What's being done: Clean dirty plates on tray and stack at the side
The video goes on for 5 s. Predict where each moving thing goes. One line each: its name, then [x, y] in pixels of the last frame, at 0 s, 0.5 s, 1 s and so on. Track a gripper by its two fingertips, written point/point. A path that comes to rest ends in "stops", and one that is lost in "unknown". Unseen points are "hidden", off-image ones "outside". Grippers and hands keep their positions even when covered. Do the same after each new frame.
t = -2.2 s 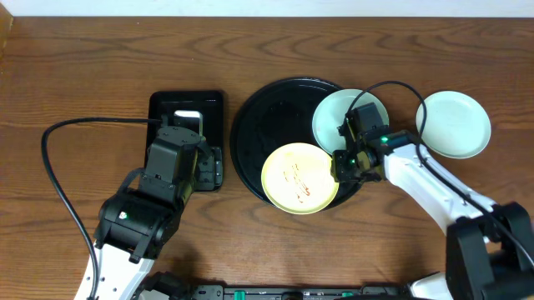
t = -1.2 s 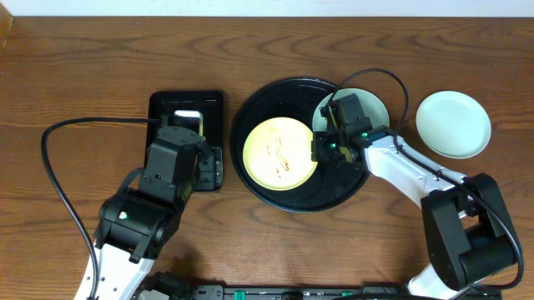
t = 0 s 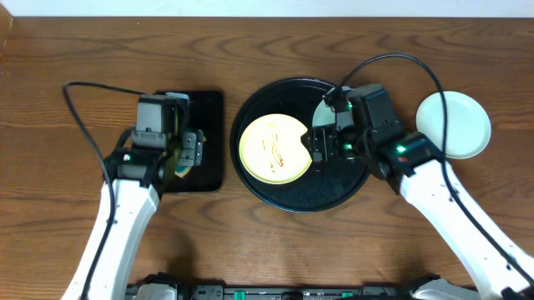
green and yellow sponge: [180, 157] [180, 157] [180, 156] [180, 155] [182, 155] [182, 154] [181, 155] [181, 150] [180, 144] [182, 144] [182, 138]
robot's left gripper: [156, 133]/[192, 138] [171, 137]/[202, 148] [170, 132]/[197, 140] [181, 139]/[201, 145] [178, 136]/[197, 141] [171, 126]/[199, 134] [173, 134]/[203, 142] [182, 137]/[195, 140] [187, 138]/[190, 139] [183, 128]/[186, 129] [187, 134]/[189, 134]
robot's right gripper: [302, 139]/[330, 133] [313, 162]/[351, 144] [316, 167]/[354, 147] stops

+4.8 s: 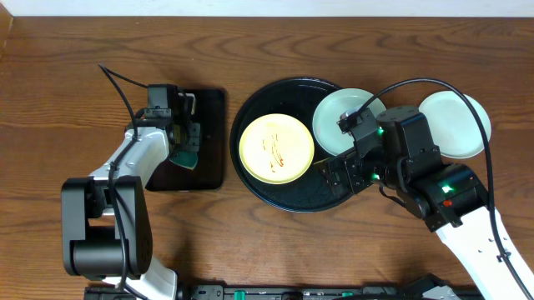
green and yellow sponge: [184, 149] [179, 122] [231, 129] [258, 133] [268, 143] [270, 148] [268, 150] [262, 151] [265, 158] [268, 165] [272, 158]
robot's left gripper: [187, 135]/[189, 135] [177, 106]/[180, 106] [232, 112]/[235, 112] [258, 117]/[260, 117] [267, 132]/[270, 131] [271, 140]/[273, 140] [265, 140]/[268, 140] [252, 140]/[255, 140] [269, 149]/[272, 150] [275, 157]/[277, 157] [277, 145]/[279, 145]
robot's right gripper: [316, 167]/[353, 146] [318, 164]/[346, 155] [313, 163]/[325, 164] [305, 156]/[313, 158] [308, 155]/[308, 155] [304, 155]/[304, 155] stops

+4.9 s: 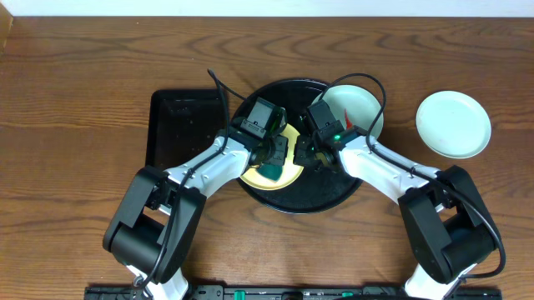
green and yellow sponge: [272, 160] [271, 152] [267, 156] [273, 154] [259, 148] [259, 159] [264, 157] [243, 153] [210, 145] [178, 137] [178, 145]
robot's left gripper: [276, 148]/[279, 149] [270, 137]/[273, 138] [263, 151]/[265, 151] [276, 142]/[279, 143] [252, 139]/[255, 139] [264, 152]/[266, 152] [268, 143]/[270, 144] [253, 150]/[256, 151] [257, 144]/[260, 145] [159, 114]/[162, 113] [171, 137]/[190, 135]

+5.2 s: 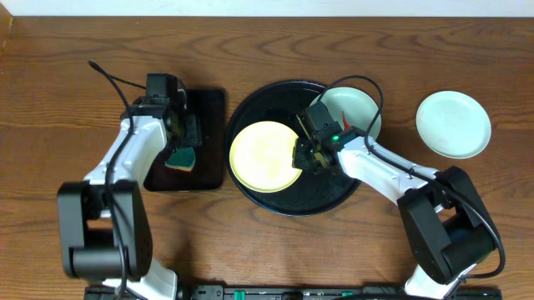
yellow plate: [265, 157] [278, 136] [304, 127] [289, 112] [291, 108] [291, 111] [292, 119] [295, 119] [339, 116] [440, 118] [452, 123]
robot's left gripper: [171, 137]/[194, 135] [144, 106]/[179, 102] [145, 114]/[180, 111] [145, 114]/[180, 111] [145, 114]/[180, 111] [146, 117]/[181, 114] [146, 119]/[181, 116] stops
robot's right gripper: [303, 160]/[303, 160] [319, 135]/[319, 135] [340, 123]/[340, 123] [313, 107]/[313, 107] [308, 98]/[308, 98] [304, 98]/[304, 98] [307, 103]/[307, 103] [315, 115]/[315, 115] [376, 102]/[376, 102] [487, 134]/[487, 134] [491, 146]/[491, 146]

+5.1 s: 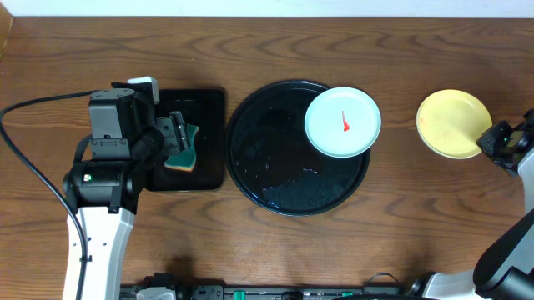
pale green plate with red stain: [343, 122] [343, 122] [343, 122] [343, 119] [329, 123] [311, 131] [293, 139] stops
robot's left gripper: [148, 121]/[183, 118] [148, 121]/[183, 118] [148, 121]/[183, 118] [148, 121]/[183, 118] [148, 121]/[183, 118] [148, 121]/[183, 118] [148, 124]/[183, 121] [157, 136]/[188, 133] [165, 137]/[194, 134] [172, 135]/[194, 133] [180, 135]/[182, 135]
robot's right gripper: [491, 146]/[491, 146] [427, 120]/[442, 130] [373, 104]/[402, 111] [379, 119]/[384, 121] [359, 113]/[359, 113] [331, 130]/[331, 130] [316, 133]/[331, 138] [325, 129]/[341, 133] stops

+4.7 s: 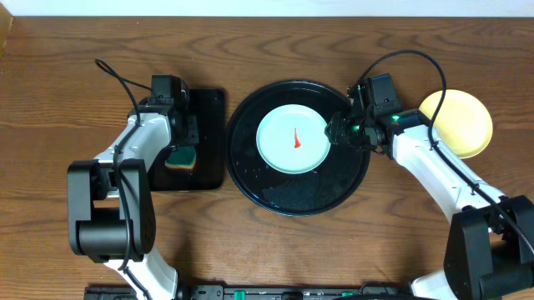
pale green plate with red stain: [293, 139] [293, 139] [293, 139] [293, 139] [293, 139] [293, 139] [293, 139] [290, 139] [274, 143] stops
green and yellow sponge: [181, 148] [181, 148] [176, 133] [177, 137] [179, 136] [185, 133] [186, 134] [188, 122] [246, 117] [275, 137] [279, 142]
robot's left gripper: [176, 136]/[190, 135] [180, 136]/[182, 136] [172, 118]/[175, 117] [173, 122]/[176, 122] [179, 119]/[181, 118] [184, 117]/[186, 117] [184, 119]/[187, 118] [186, 105]/[189, 105] [248, 101]/[251, 101] [279, 127]/[282, 127] [280, 126]/[283, 126]
robot's right gripper: [327, 131]/[343, 134] [327, 132]/[343, 136] [330, 134]/[346, 138] [329, 136]/[347, 139] [324, 136]/[343, 137] [326, 133]/[347, 134] [319, 139]/[329, 139] [324, 139]/[324, 139] [309, 143]/[309, 143] stops

